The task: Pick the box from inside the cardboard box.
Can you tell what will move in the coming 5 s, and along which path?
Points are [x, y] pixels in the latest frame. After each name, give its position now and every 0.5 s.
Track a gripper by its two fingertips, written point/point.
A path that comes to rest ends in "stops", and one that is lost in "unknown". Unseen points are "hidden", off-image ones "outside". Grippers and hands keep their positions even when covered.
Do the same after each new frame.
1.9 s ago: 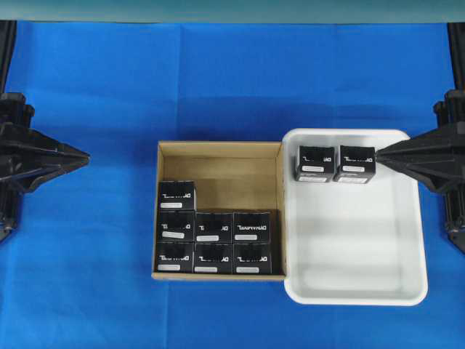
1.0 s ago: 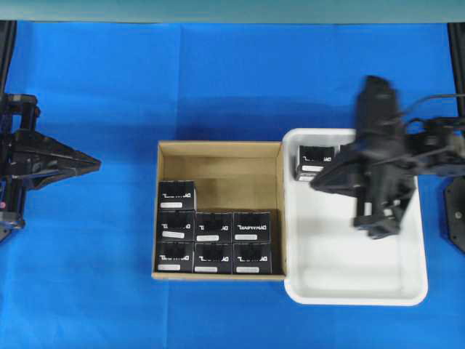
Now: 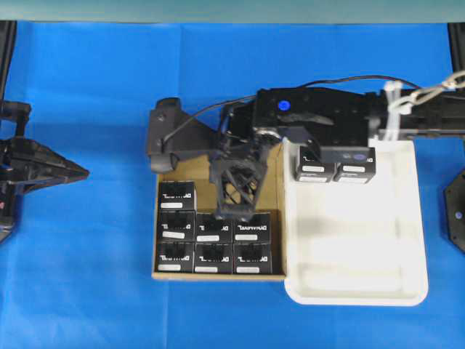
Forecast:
small black box with white label: [177, 196] [177, 196] [177, 196] [177, 196] [177, 196] [178, 188] [179, 190] [180, 193] [183, 186] [207, 163] [257, 158]
robot's left gripper: [81, 164]/[81, 164] [71, 165]/[71, 165] stops
robot's right gripper: [219, 185]/[219, 183] [200, 197]/[199, 169] [187, 211]/[186, 163] [172, 211]/[172, 164] [171, 217]/[171, 171] [173, 204]/[173, 159] [174, 213]/[173, 168] [174, 214]/[172, 171] [175, 206]/[174, 177] [201, 183]/[199, 150] [269, 181]/[266, 145]

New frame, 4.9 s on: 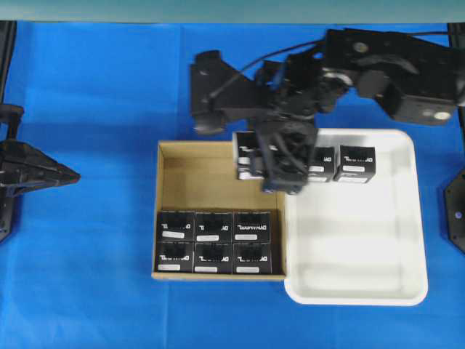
small black box with white label: [252, 155] [275, 170] [297, 185] [320, 201] [319, 202] stops
robot's right gripper: [253, 176]/[250, 140] [304, 190]/[302, 156] [321, 206]/[320, 175] [316, 219]/[315, 190] [315, 221]/[314, 192] [311, 227]/[310, 186] [310, 227]/[309, 186] [309, 227]/[308, 186] [298, 215]/[297, 170] [291, 191]/[292, 141] [301, 178]/[303, 123]

